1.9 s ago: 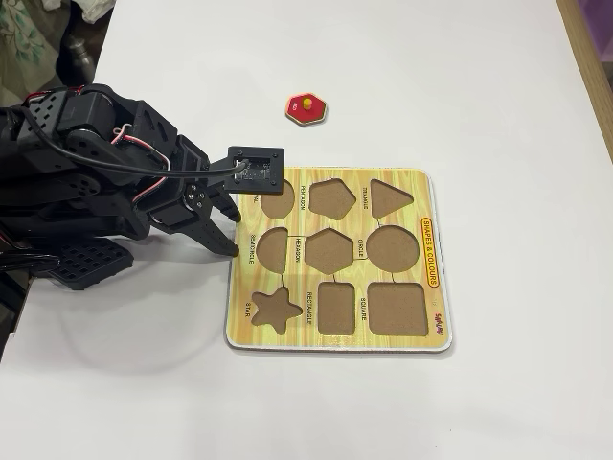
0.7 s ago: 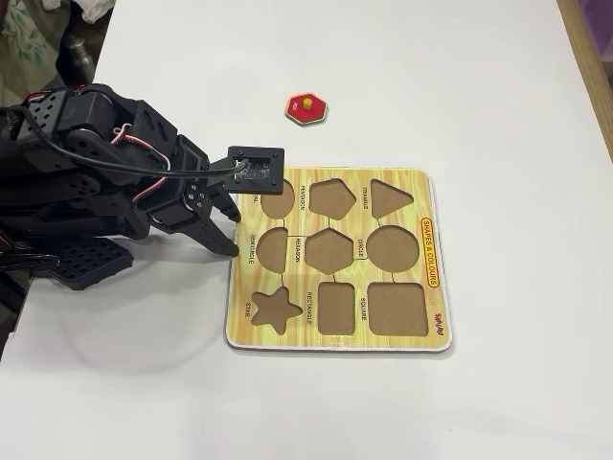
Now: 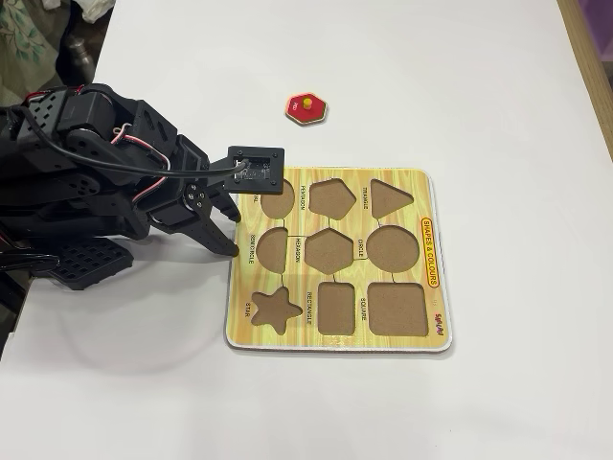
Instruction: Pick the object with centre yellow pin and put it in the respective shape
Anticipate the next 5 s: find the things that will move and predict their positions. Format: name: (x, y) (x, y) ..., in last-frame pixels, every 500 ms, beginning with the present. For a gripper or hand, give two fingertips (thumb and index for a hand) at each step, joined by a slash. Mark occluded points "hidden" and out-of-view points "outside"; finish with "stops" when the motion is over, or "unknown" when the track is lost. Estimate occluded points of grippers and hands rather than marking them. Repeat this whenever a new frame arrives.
gripper: (240, 226)/(237, 254) (231, 226)/(228, 254) (239, 206)/(235, 235) (236, 173)/(235, 203) (288, 123)/(298, 148) (310, 84)/(326, 104) (308, 81)/(326, 98) (298, 95)/(316, 110) (296, 105)/(313, 121) (296, 105)/(313, 121) (295, 105)/(304, 113)

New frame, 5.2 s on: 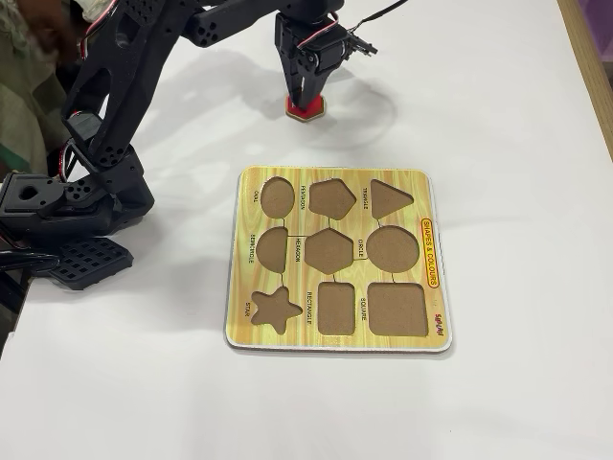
red hexagon piece with yellow pin: (306, 105) (306, 105) (306, 105) (306, 105) (306, 105) (306, 105) (306, 105) (305, 106) (304, 109) (314, 124) (317, 136)
human hand: (50, 52)/(71, 59) (76, 63)/(87, 55) outside outside outside outside outside outside outside outside (65, 103)/(73, 84)
gripper: (296, 105)/(299, 107) (295, 105)/(296, 105) (305, 100)/(316, 109) (302, 107)/(312, 116) (296, 114)/(306, 123) (293, 114)/(303, 123) (291, 115)/(300, 124) (292, 115)/(295, 118) (302, 110)/(305, 113) (300, 127)/(302, 131) (311, 133)/(314, 136)

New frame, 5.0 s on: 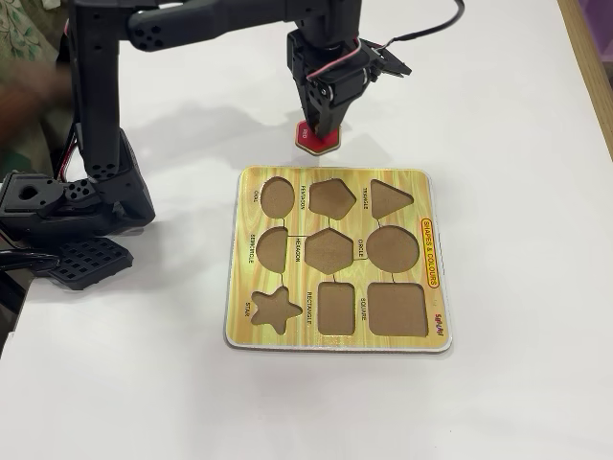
red hexagon piece with yellow pin: (317, 137) (315, 171) (322, 200) (330, 229) (343, 237) (343, 242) (341, 245) (336, 247) (329, 247) stops
gripper: (312, 134)/(315, 137) (305, 170)/(308, 174) (311, 201)/(315, 205) (325, 225)/(329, 229) (341, 227)/(346, 231) (335, 234)/(339, 238) (331, 237)/(336, 241) (330, 238)/(334, 242) (318, 241)/(322, 245) (318, 237)/(323, 241) (322, 229)/(351, 257)

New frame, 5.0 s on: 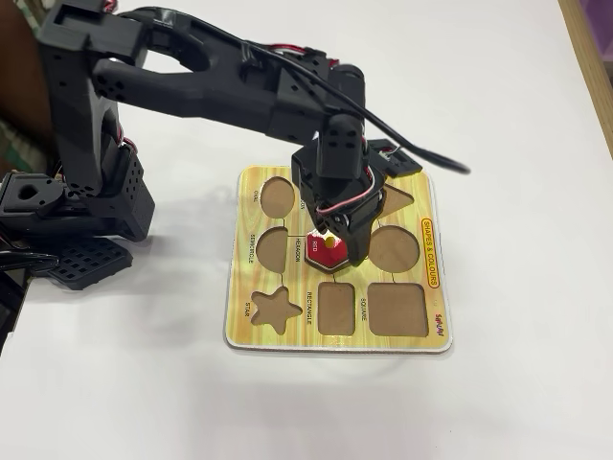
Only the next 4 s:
gripper: (321, 230)/(349, 258) (334, 202)/(357, 234) (310, 181)/(316, 219) (278, 162)/(279, 200) (259, 134)/(252, 178) (258, 193)/(250, 233) (244, 227)/(236, 263) stops

